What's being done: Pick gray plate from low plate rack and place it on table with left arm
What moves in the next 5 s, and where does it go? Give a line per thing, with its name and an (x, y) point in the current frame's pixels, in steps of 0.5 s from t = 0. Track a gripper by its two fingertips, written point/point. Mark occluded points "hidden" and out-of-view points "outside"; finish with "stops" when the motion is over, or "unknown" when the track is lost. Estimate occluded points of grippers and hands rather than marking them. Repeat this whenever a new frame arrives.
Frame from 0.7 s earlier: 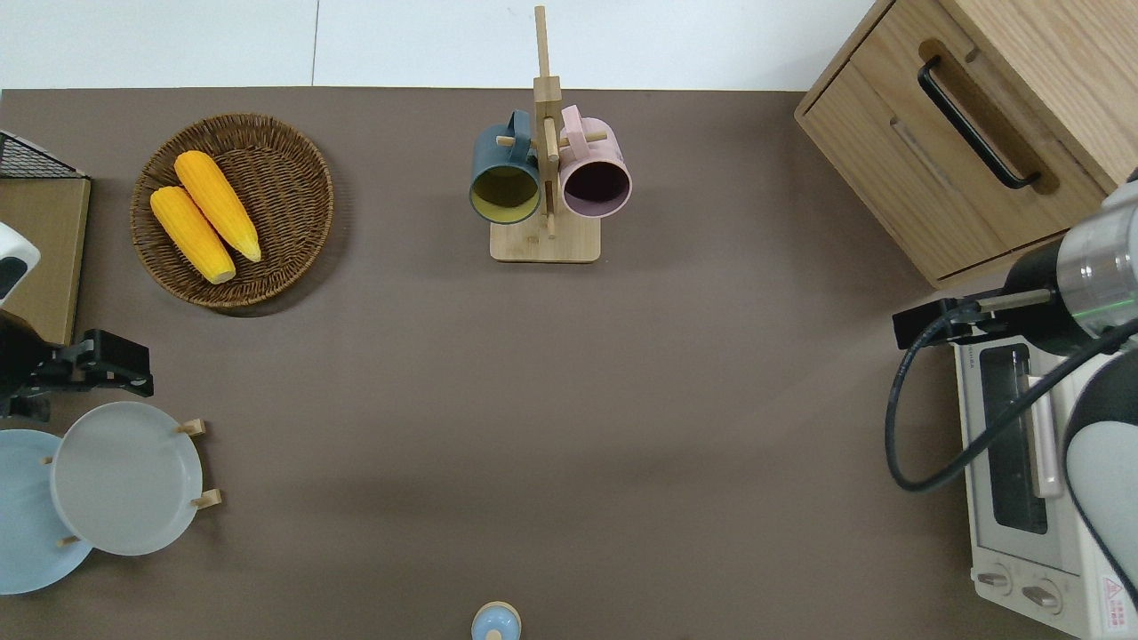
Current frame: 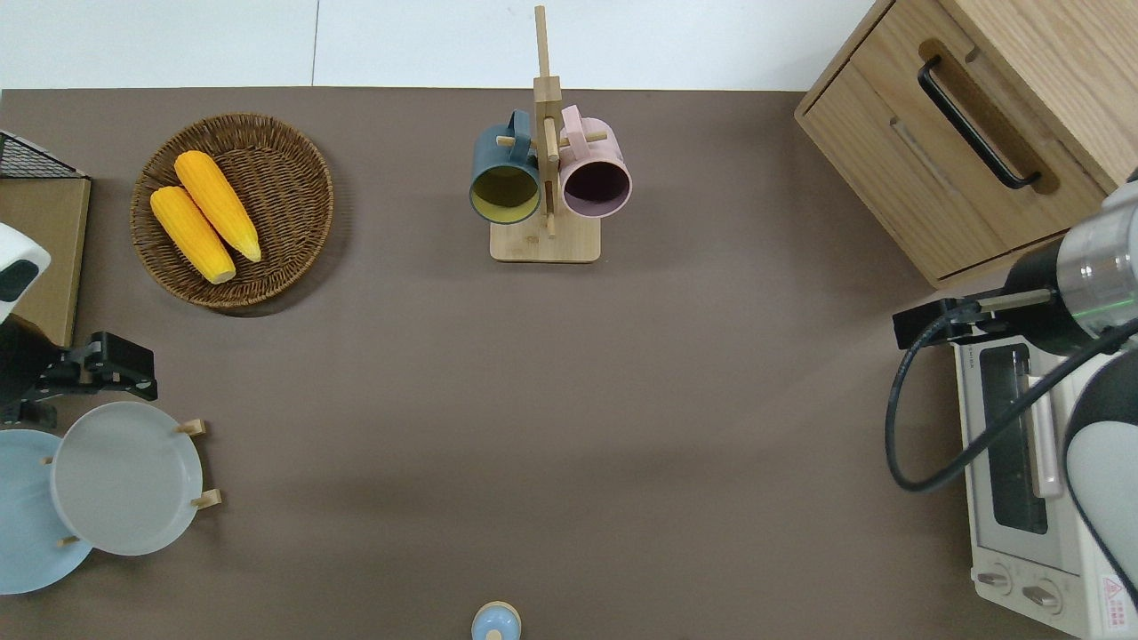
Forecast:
gray plate: (126, 478) (126, 478) (126, 478) (126, 478) (126, 478) (126, 478) (126, 478) (125, 477) (120, 472) (133, 465) (218, 452)
left gripper: (155, 386)/(149, 398) (151, 382)/(146, 395) (140, 390)/(133, 404) (126, 412)/(114, 429) (132, 436)/(116, 453) (124, 449)/(102, 471) (101, 446)/(69, 476) (98, 445)/(67, 476) (83, 440)/(55, 474) (87, 434)/(65, 472) (167, 429)/(157, 465)

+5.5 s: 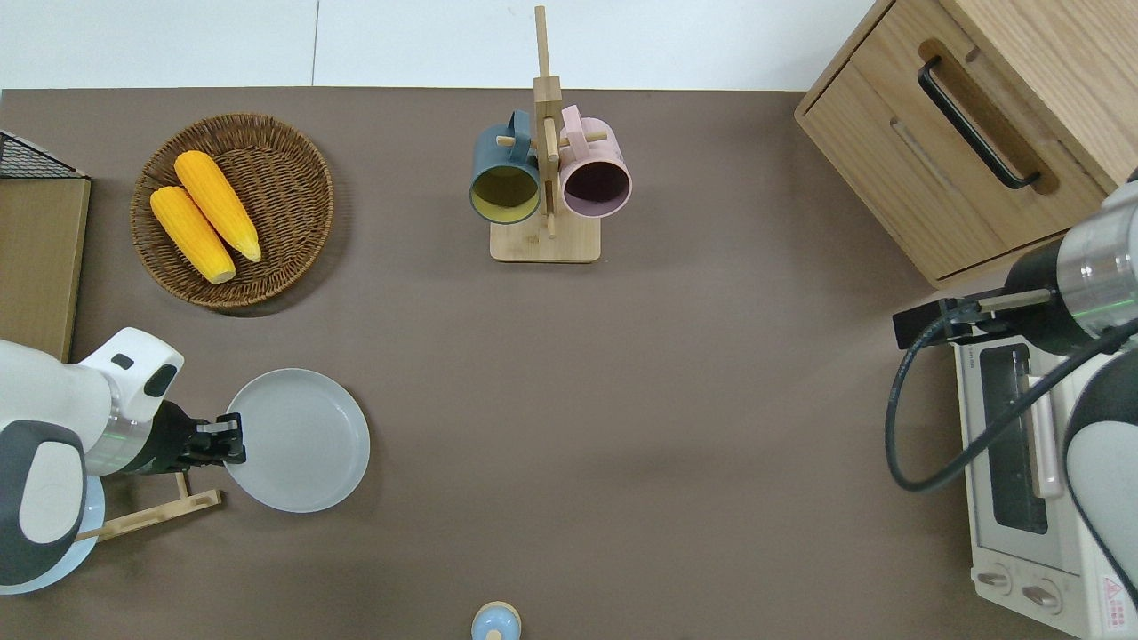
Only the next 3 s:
gray plate: (297, 439) (333, 444) (345, 446) stops
left gripper: (242, 423)/(244, 459) (275, 431)/(281, 465) (257, 426)/(262, 455) (212, 415)/(216, 435) (167, 411)/(168, 425) (119, 421)/(117, 436) (114, 420)/(111, 436)

